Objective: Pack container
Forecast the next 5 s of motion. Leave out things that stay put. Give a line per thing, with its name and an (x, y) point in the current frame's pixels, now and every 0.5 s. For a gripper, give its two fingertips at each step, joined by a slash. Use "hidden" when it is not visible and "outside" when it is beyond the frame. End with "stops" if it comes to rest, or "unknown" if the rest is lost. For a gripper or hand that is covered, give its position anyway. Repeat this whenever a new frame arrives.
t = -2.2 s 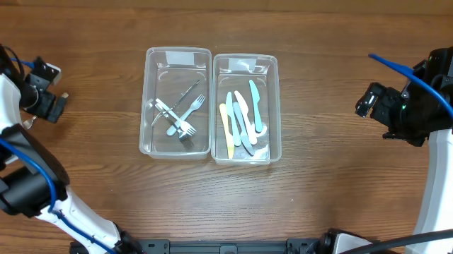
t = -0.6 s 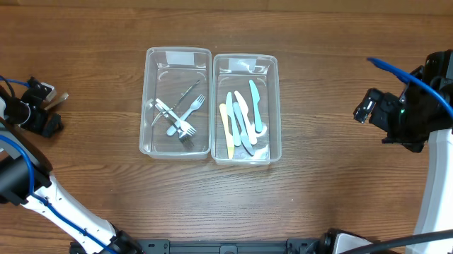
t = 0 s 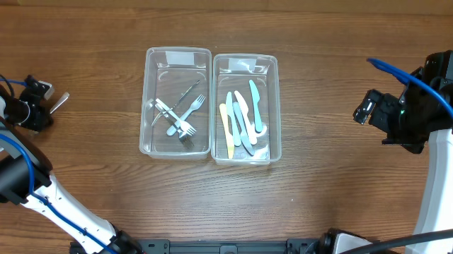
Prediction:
silver metal fork: (49, 113) (50, 112) (52, 112) (64, 74) (115, 91) (167, 108) (175, 115) stops
robot's left gripper: (45, 121)/(55, 124) (49, 122)/(50, 122) (49, 120)/(50, 120) (61, 75)/(61, 75) (152, 92)/(152, 92) (171, 106)/(171, 106) (161, 104)/(178, 104) (109, 35)/(153, 39) (51, 34)/(105, 32) (40, 108)/(95, 99) (53, 139)/(104, 130)
robot's right gripper: (355, 114)/(392, 134) (355, 115)/(392, 134) (355, 115)/(392, 135) (357, 109)/(393, 128) (357, 109)/(393, 128) (357, 108)/(393, 128) (357, 105)/(393, 124) (331, 24)/(372, 26) (345, 41)/(389, 46) (338, 148)/(386, 145) (340, 168)/(386, 168)

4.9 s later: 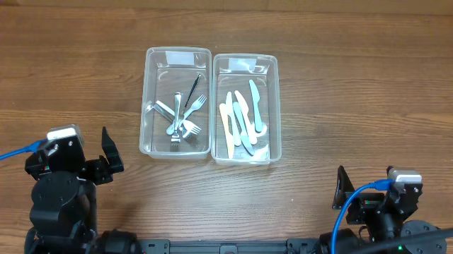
robot's left gripper: (53, 139)/(104, 129) (56, 146)/(107, 139) (60, 160)/(110, 154) (61, 161)/(110, 155) (61, 161)/(110, 155) (61, 161)/(110, 156) (61, 161)/(110, 156) (58, 164)/(107, 158) (80, 158)/(125, 154) (104, 134)/(145, 138) (109, 139)/(149, 142)
robot's right gripper: (340, 168)/(386, 168) (339, 171)/(384, 171) (339, 171)/(384, 171) (341, 156)/(385, 157) (328, 134)/(369, 134) (319, 142)/(358, 142) stops

